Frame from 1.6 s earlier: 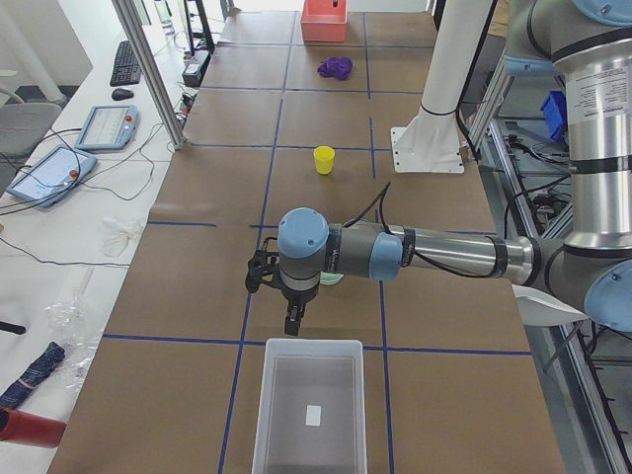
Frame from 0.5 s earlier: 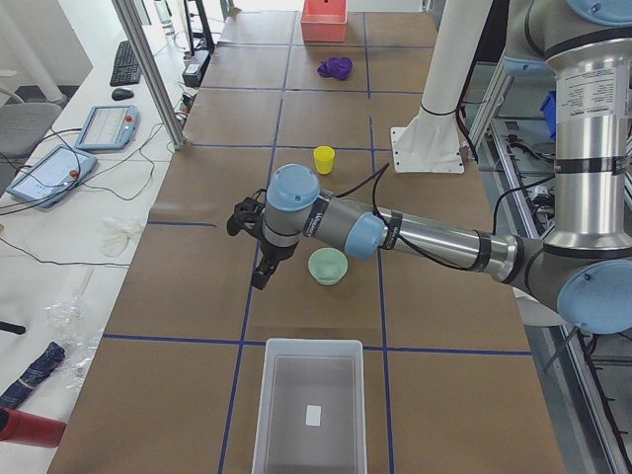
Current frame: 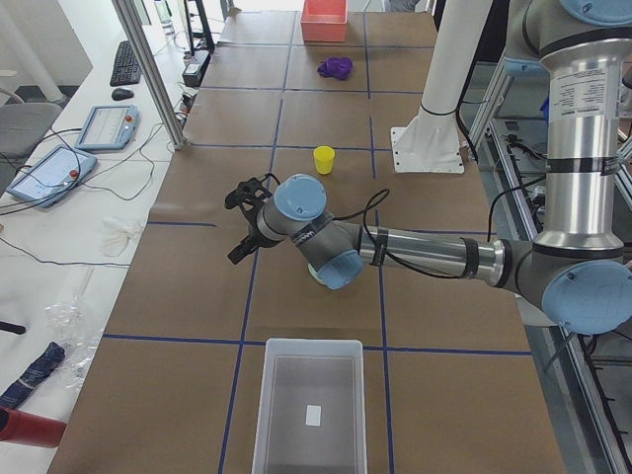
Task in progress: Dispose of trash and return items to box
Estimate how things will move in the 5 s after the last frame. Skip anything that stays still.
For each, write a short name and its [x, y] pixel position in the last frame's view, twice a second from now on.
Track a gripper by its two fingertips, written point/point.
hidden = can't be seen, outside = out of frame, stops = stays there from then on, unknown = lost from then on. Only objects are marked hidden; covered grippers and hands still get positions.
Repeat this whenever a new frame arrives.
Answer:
yellow cup: [324, 160] hidden hidden hidden [324, 160] [322, 159] [312, 161] [294, 166] [288, 193] [306, 264] [324, 334]
robot's left gripper: [238, 254]/[264, 233] [263, 210]/[280, 185] [303, 186]/[309, 162] [326, 162]/[322, 144] [327, 165]/[322, 150] [326, 168]/[324, 161] [321, 153]/[321, 152] [293, 147]/[293, 146] [272, 197]/[272, 197] [276, 294]/[277, 294] [314, 354]/[315, 353]

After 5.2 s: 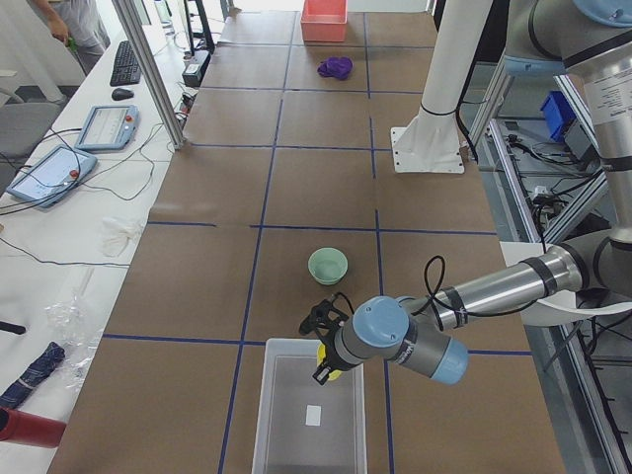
yellow cup: [331, 361] [338, 370] [344, 378] [344, 377] [343, 374] stops
crumpled purple cloth: [336, 67] [336, 67] [336, 67] [336, 67] [336, 67] [336, 67] [336, 67] [336, 67] [333, 57] [326, 29] [323, 21]
robot's left gripper: [323, 368]/[324, 367] [333, 374]/[334, 373] [335, 371]/[339, 367] [328, 371]/[340, 358] [293, 349]/[317, 323] [271, 326]/[296, 302] [262, 318]/[288, 294] [261, 316]/[287, 292] [261, 315]/[287, 291] [258, 298]/[282, 273] [247, 290]/[270, 264]
robot's right gripper: [317, 1]/outside [317, 2]/outside [317, 2]/outside [316, 3]/outside [314, 17]/[311, 10] [322, 46]/[319, 38] [327, 67]/[324, 58] [328, 71]/[327, 67] [325, 64]/[324, 63] [318, 28]/[317, 27] outside

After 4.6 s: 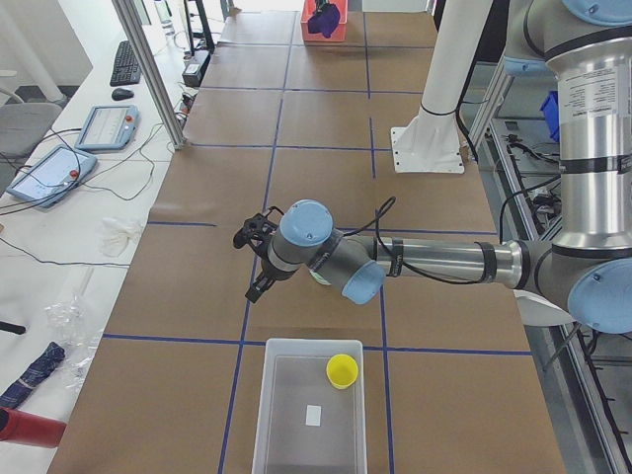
pale green bowl: [328, 266] [328, 266] [328, 266] [328, 266] [328, 266] [328, 266] hidden hidden hidden hidden [305, 361]
robot's left gripper: [254, 295]/[277, 269] [246, 288]/[268, 263] [246, 281]/[266, 254] [267, 286]/[282, 261] [298, 289]/[308, 264] [312, 286]/[316, 270] [316, 277]/[316, 276] [325, 261]/[326, 260] [317, 274]/[318, 273] [298, 333]/[299, 332] [289, 378]/[290, 377]
robot's right gripper: [318, 18]/[318, 17] outside outside [313, 4]/outside [315, 6]/outside [317, 7]/[314, 0] stops

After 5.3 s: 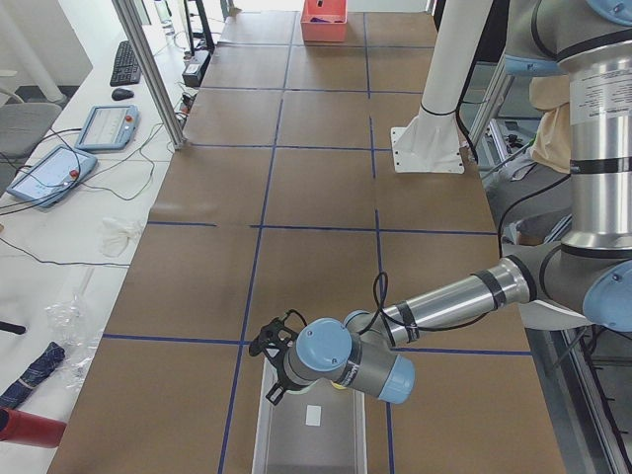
pale green bowl: [299, 372] [297, 380] [295, 388] stops
robot's left gripper: [281, 384]/[282, 383] [269, 387]/[286, 365] [259, 332]/[279, 302] [284, 332]/[298, 300] [308, 349]/[316, 314] [310, 352]/[317, 317] [310, 352]/[317, 317] [307, 347]/[315, 312] [305, 343]/[314, 308] stops
robot's right gripper: [320, 8]/[317, 1] [320, 8]/[317, 1] [319, 10]/[317, 3] [323, 18]/[321, 11] [329, 17]/[330, 10] [330, 16]/[329, 8] [331, 17]/[328, 9] [328, 17]/[326, 9] [327, 11]/[323, 3] stops

